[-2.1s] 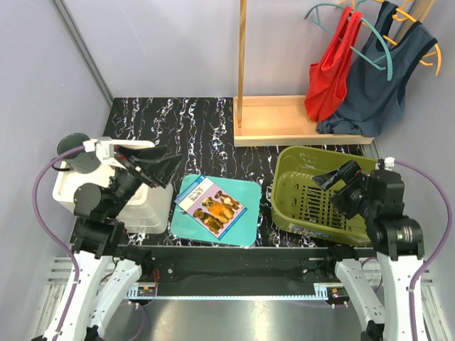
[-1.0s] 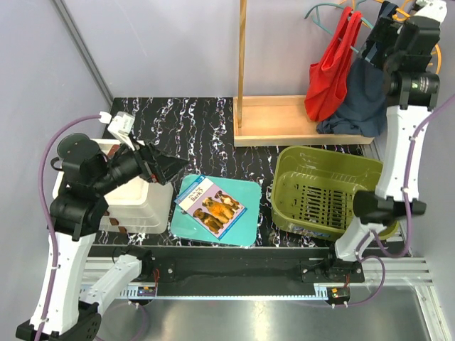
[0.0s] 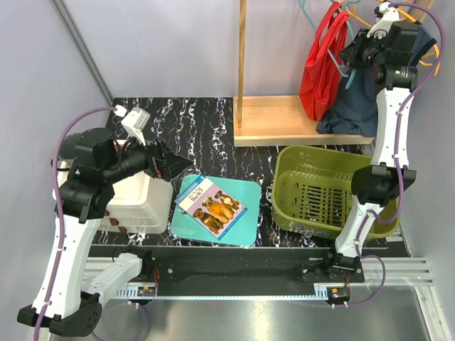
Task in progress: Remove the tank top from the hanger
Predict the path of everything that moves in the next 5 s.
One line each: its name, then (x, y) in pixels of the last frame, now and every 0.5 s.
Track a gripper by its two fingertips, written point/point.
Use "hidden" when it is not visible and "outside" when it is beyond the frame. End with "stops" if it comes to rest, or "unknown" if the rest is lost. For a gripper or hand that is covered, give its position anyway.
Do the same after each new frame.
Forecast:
red tank top: (323, 67) (332, 63) (334, 75) (317, 92) (275, 99) (253, 126) (249, 138) (244, 142) (243, 144) (240, 145) (239, 144)
teal hanger: (333, 34) (344, 36) (346, 53) (324, 75) (278, 72) (244, 101) (242, 122) (236, 128) (236, 131) (235, 130) (225, 128)
robot's left gripper: (173, 153)/(192, 160) (177, 147)/(194, 152) (209, 153)/(224, 158) (232, 137)/(248, 142) (224, 111)/(242, 118) (204, 77)/(229, 83) (226, 83)/(246, 79) (234, 85)/(247, 80) (238, 91)/(249, 88) (250, 89)/(250, 89) (240, 84)/(242, 84)
robot's right gripper: (340, 54)/(342, 54) (345, 49)/(346, 49) (341, 78)/(342, 79) (327, 108)/(328, 108) (291, 98)/(291, 98) (259, 124)/(260, 124) (256, 137)/(256, 137) (250, 146)/(250, 145) (250, 149)/(251, 148) (252, 150)/(253, 150) (261, 132)/(277, 131)

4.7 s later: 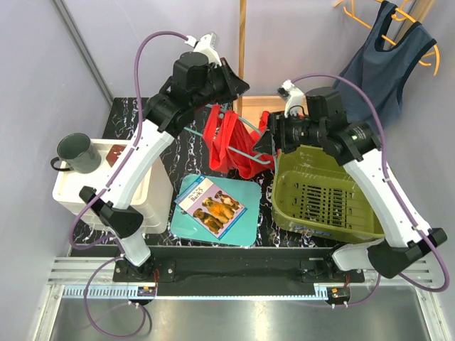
red tank top: (238, 144) (240, 144) (241, 144) (244, 146) (246, 148) (249, 148) (249, 146) (250, 143) (249, 143) (249, 149) (253, 153)
teal hanger: (233, 129) (219, 128) (216, 129) (218, 132) (219, 134) (214, 134) (208, 125) (216, 109) (220, 102) (227, 116) (242, 132)
robot's left gripper: (246, 86)/(247, 86) (235, 80)/(236, 80) (235, 81)/(237, 80) (235, 90)/(236, 89) (235, 96)/(236, 95) (229, 97)/(230, 97) (216, 83)/(217, 83) (218, 52)/(219, 51) (217, 54)/(218, 53) (230, 71)/(231, 70) (258, 93)/(259, 93)
robot's right gripper: (254, 149)/(266, 145) (249, 125)/(264, 124) (225, 142)/(239, 139) (221, 140)/(231, 136) (226, 137)/(226, 137) (254, 143)/(254, 143) (273, 162)/(273, 162) (266, 156)/(266, 156) (271, 137)/(275, 141) (278, 156)/(294, 164) (280, 149)/(297, 147)

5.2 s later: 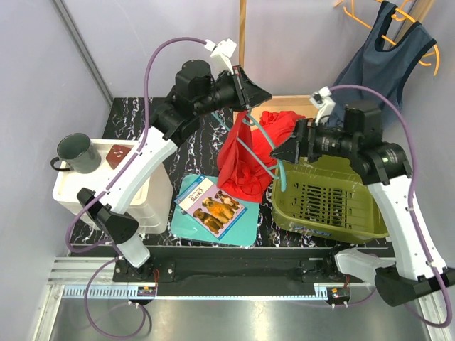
teal hanger: (249, 137) (255, 135) (264, 133) (267, 136) (273, 142) (283, 158) (317, 96) (294, 46) (266, 25) (259, 25) (257, 28)
robot's left gripper: (268, 94)/(269, 94) (274, 92)/(276, 92) (243, 98)/(253, 101) (242, 122)/(255, 130) (250, 118)/(250, 118) (225, 90)/(225, 90) (221, 97)/(221, 97) (219, 111)/(219, 111) (217, 125)/(217, 125) (214, 132)/(214, 132) (216, 130)/(216, 130)
robot's right gripper: (271, 154)/(285, 151) (271, 165)/(272, 164) (277, 164)/(278, 164) (278, 166)/(279, 166) (284, 179)/(285, 178) (297, 198)/(298, 198) (315, 145)/(317, 145) (295, 86)/(297, 85) (270, 61)/(271, 61) (257, 61)/(259, 61) (253, 64)/(256, 65)

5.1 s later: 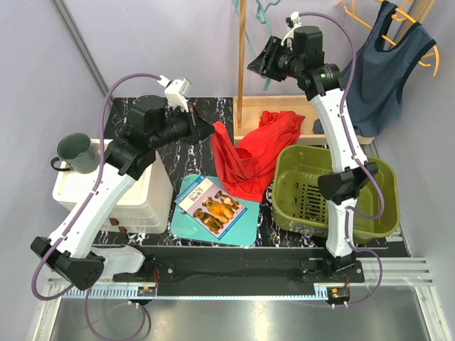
red tank top: (253, 156) (256, 153) (258, 143) (261, 131) (264, 125) (290, 114) (330, 141) (352, 148) (346, 164) (353, 171) (364, 177)
teal hanger: (257, 28) (279, 33) (264, 34) (277, 30) (272, 33) (269, 34) stops
robot's left gripper: (216, 129)/(216, 129) (224, 120)/(224, 120) (240, 96)/(240, 96) (246, 74)/(246, 74) (247, 74)/(247, 74) (231, 107)/(231, 107) (294, 137)/(294, 137) (307, 143)/(307, 143) (309, 150)/(309, 150) (313, 151)/(313, 151) (316, 154)/(316, 154)
robot's right gripper: (249, 68)/(259, 71) (271, 94)/(294, 99) (264, 153)/(283, 146) (249, 145)/(270, 136) (261, 126)/(272, 123) (306, 89)/(306, 89) (377, 101)/(377, 101) (420, 110)/(420, 110) (408, 133)/(408, 133) (440, 144)/(440, 144) (445, 154)/(445, 154)

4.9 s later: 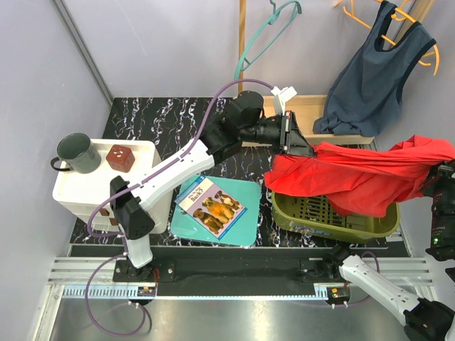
red tank top: (363, 175) (363, 183) (343, 186) (324, 192) (320, 205) (322, 204) stops
robot's left gripper: (315, 153)/(315, 153) (327, 161)/(327, 161) (311, 163)/(311, 163) (285, 162)/(285, 162) (288, 164)/(304, 168) (255, 161)/(270, 167) (225, 165)/(241, 170) (208, 168)/(224, 178) (208, 181)/(223, 193) (216, 189)/(231, 196) (224, 183)/(240, 188)
robot's right gripper: (443, 151)/(443, 151) outside (404, 165)/(404, 165) (333, 187)/(333, 187) (322, 184)/(348, 195) (296, 175)/(323, 181) (286, 116)/(309, 126) (352, 74)/(379, 83) (395, 60)/(427, 59) (401, 41)/(437, 30) (412, 41)/(447, 28)

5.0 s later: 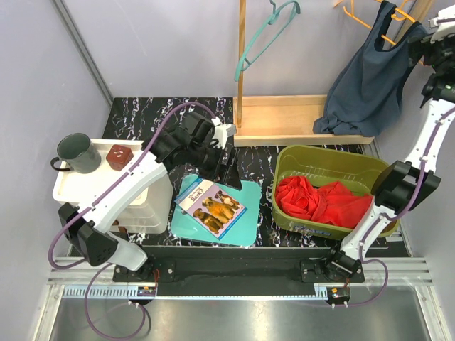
dark blue tank top: (373, 84) (370, 84) (363, 84) (356, 82) (351, 85) (325, 103) (294, 131) (264, 149) (259, 149) (254, 153) (253, 153)
orange hanger: (393, 30) (390, 30) (381, 29) (371, 27) (370, 37) (327, 74) (277, 125) (240, 151) (234, 152) (231, 159) (230, 160)
robot's left gripper: (224, 183)/(241, 187) (228, 181)/(245, 184) (227, 181)/(244, 185) (231, 178)/(247, 182) (236, 174)/(252, 178) (237, 171)/(252, 176) (225, 160)/(242, 166) (218, 135)/(234, 138) (230, 123)/(241, 119) (234, 118)/(243, 114) (240, 120)/(241, 120)
robot's right gripper: (412, 43)/(447, 29) (403, 54)/(421, 46) (398, 52)/(401, 51) (383, 46)/(385, 46) (375, 59)/(376, 61) (333, 88)/(334, 89) (293, 141)/(294, 142) (259, 162)/(260, 162) (258, 164)/(259, 163) (256, 171)/(257, 171) (255, 173)/(256, 172)

